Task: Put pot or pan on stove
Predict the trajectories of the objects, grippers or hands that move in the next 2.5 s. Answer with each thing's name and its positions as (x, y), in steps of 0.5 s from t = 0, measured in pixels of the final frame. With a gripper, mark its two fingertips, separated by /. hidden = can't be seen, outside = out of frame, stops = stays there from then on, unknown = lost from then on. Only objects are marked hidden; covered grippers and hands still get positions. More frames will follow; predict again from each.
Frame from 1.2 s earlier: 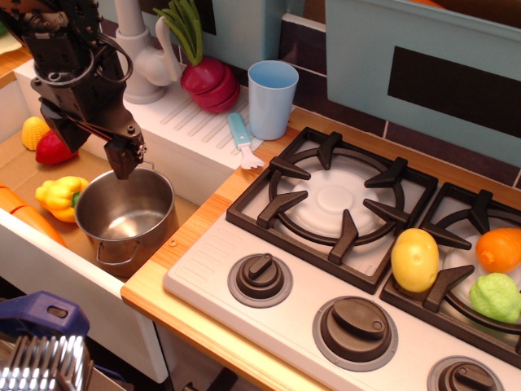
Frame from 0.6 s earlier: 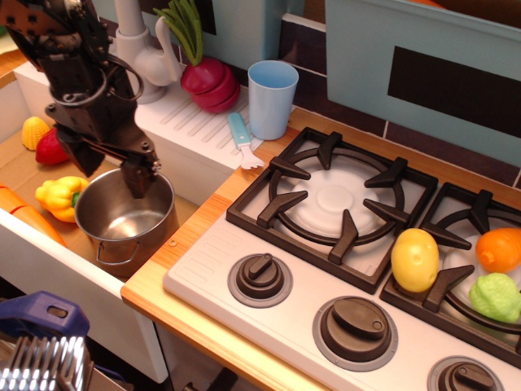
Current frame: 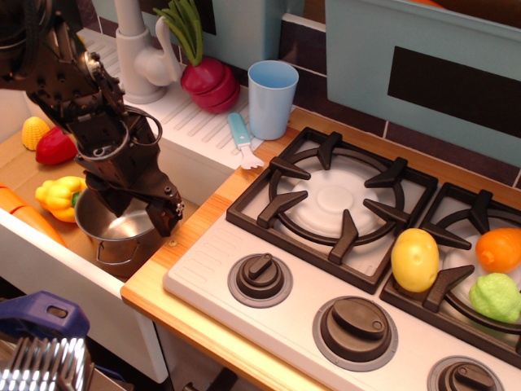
steel pot: (128, 220) (128, 220) (127, 218) (152, 201) (195, 174) (238, 146)
black robot gripper: (118, 215)/(165, 235) (127, 235)/(162, 243) (150, 231)/(164, 236) (188, 213)/(195, 217) (237, 186)/(245, 190) (286, 159)/(295, 163)

